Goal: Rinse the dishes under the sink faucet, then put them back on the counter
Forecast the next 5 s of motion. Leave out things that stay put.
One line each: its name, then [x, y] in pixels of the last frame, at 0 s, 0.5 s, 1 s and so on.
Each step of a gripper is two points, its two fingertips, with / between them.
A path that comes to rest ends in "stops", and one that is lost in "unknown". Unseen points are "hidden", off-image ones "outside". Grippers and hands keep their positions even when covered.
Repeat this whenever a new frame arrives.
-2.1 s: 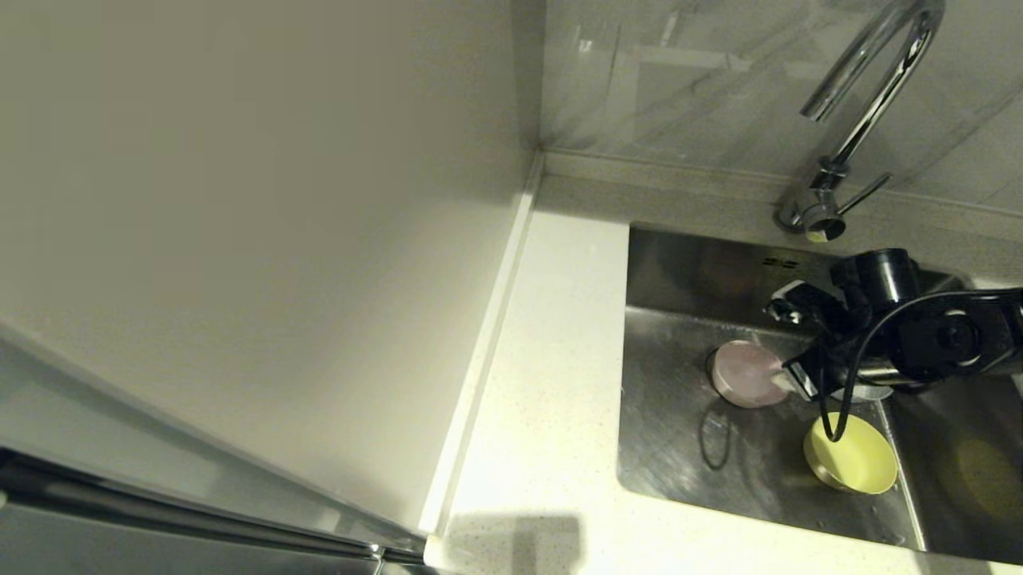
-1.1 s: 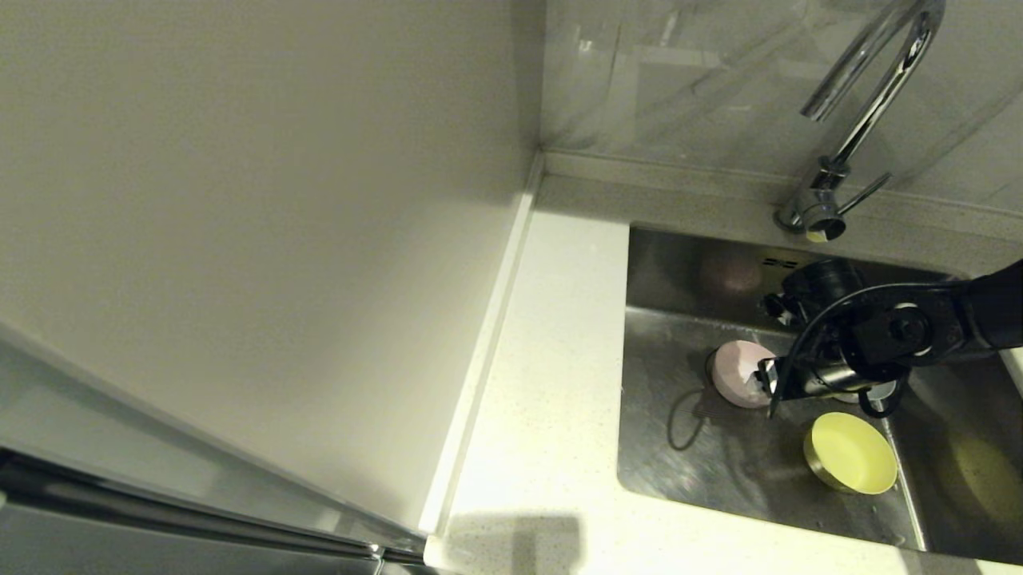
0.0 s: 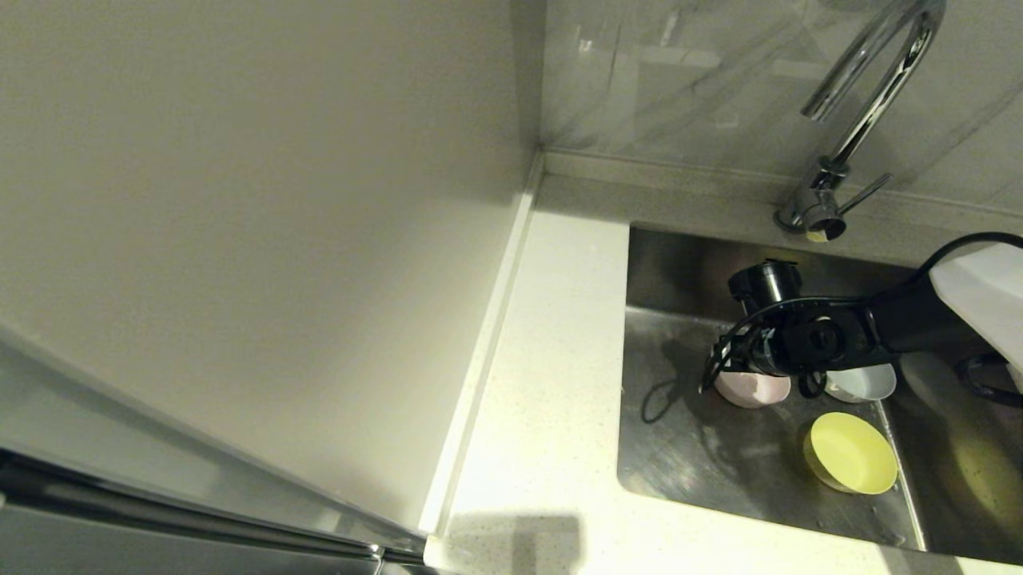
pink bowl: [750, 374] [750, 374] [750, 374] [750, 374] [750, 374] [751, 374] [762, 370] [774, 364] [796, 368] [798, 374] [743, 324]
robot's right gripper: [720, 344]/[782, 345] [671, 350]/[729, 343] [674, 344]/[731, 338] [695, 343]/[752, 339] [699, 355]/[755, 351] [711, 355]/[746, 353] [731, 359]/[732, 359] [730, 333]/[732, 333] [768, 358]/[770, 358] [772, 333]/[773, 333] [752, 262]/[753, 264]

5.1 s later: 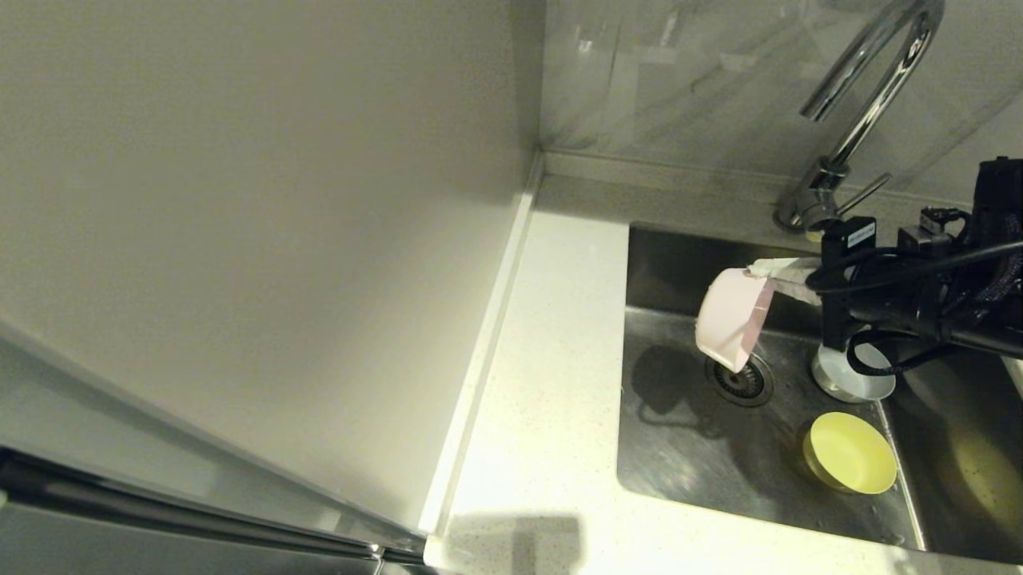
pink bowl: [735, 318] [719, 243] [813, 86] [844, 81] [895, 170] [955, 268] [1013, 238] [1013, 218] [1012, 198] [1015, 162] [1021, 115]
robot's right gripper: [750, 260]/[750, 262] [752, 197]/[751, 199] [868, 24]/[866, 26] [874, 72]/[872, 74] [892, 104]/[890, 107] [1015, 197]/[1013, 200] outside outside outside outside outside

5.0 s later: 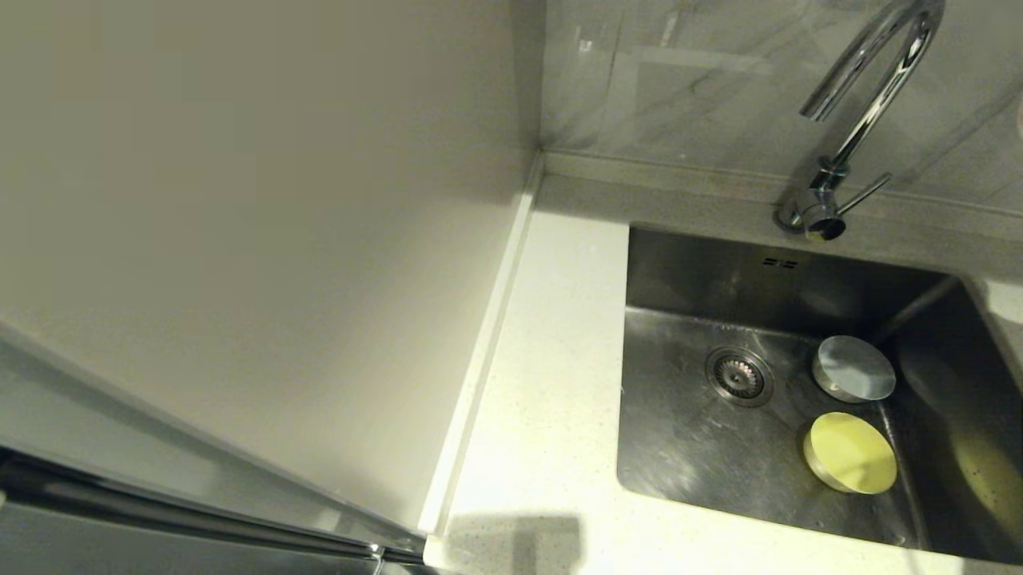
pink bowl: [1021, 115] hidden hidden [1021, 141] [1020, 110] [999, 232] [1016, 318] hidden hidden hidden [1020, 302]

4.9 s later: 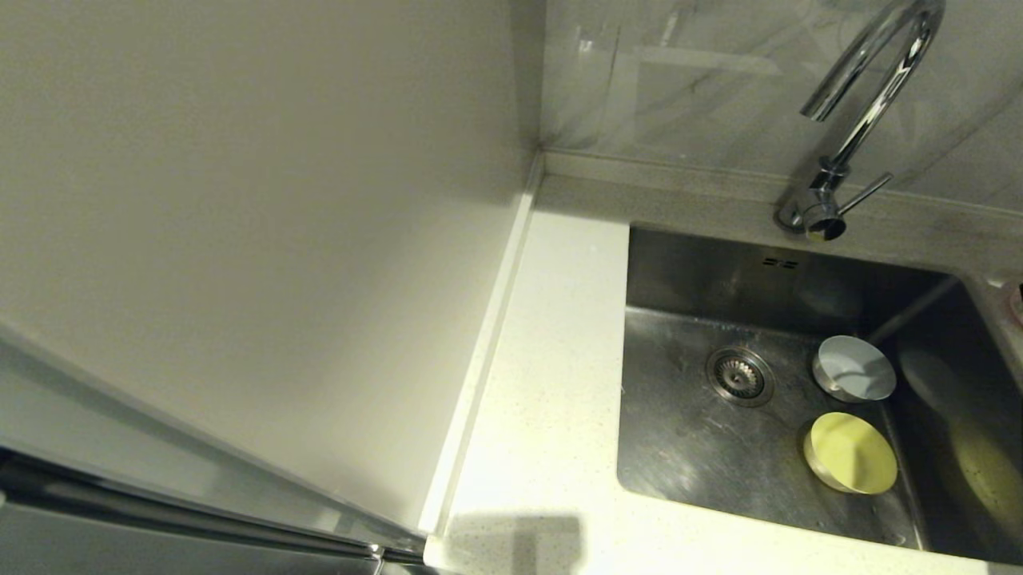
white bowl: [854, 369] [854, 369] [854, 369] [854, 369] [854, 369] [854, 369] [854, 369] [854, 369] [855, 366] [863, 358] [885, 367]
robot's right gripper: outside outside [926, 280]/[1003, 275] [878, 351]/[950, 342] [829, 359]/[893, 349] [805, 342]/[865, 331] [796, 340]/[853, 329] [795, 340]/[852, 330] [806, 341]/[845, 334] [833, 335]/[834, 335] [853, 342]/[855, 341]

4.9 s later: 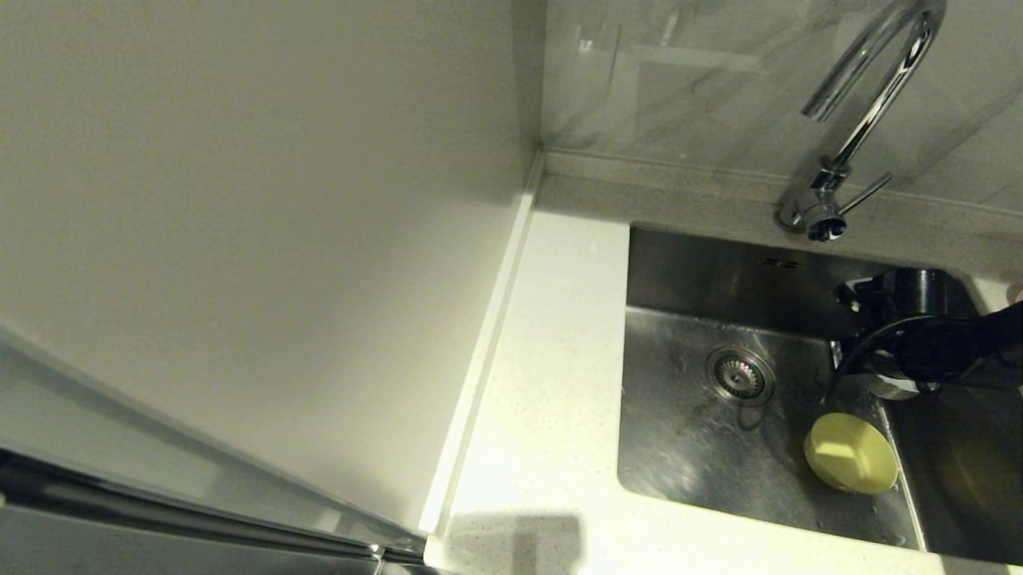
white bowl: [882, 364] [903, 384] [855, 310] [803, 230] [780, 296] [805, 299] [861, 267] hidden hidden hidden hidden
robot's right gripper: [850, 340]/[852, 340] [859, 359]/[860, 359] [793, 299]/[794, 300] [791, 132]/[791, 135] [765, 244]/[765, 246] [809, 191]/[809, 194] [880, 156]/[880, 158] [944, 269]/[945, 269] outside outside outside

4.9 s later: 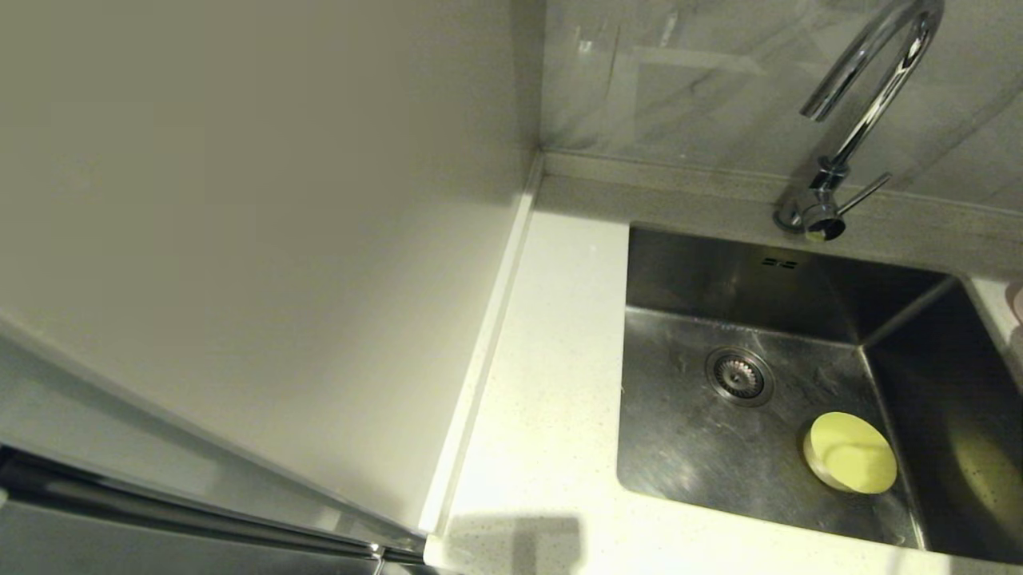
robot's right gripper: outside outside outside outside outside [936, 315]/[1006, 290] [868, 370]/[923, 338] [856, 418]/[908, 384] [820, 440]/[887, 421] [782, 398]/[862, 414] [787, 409]/[865, 432]

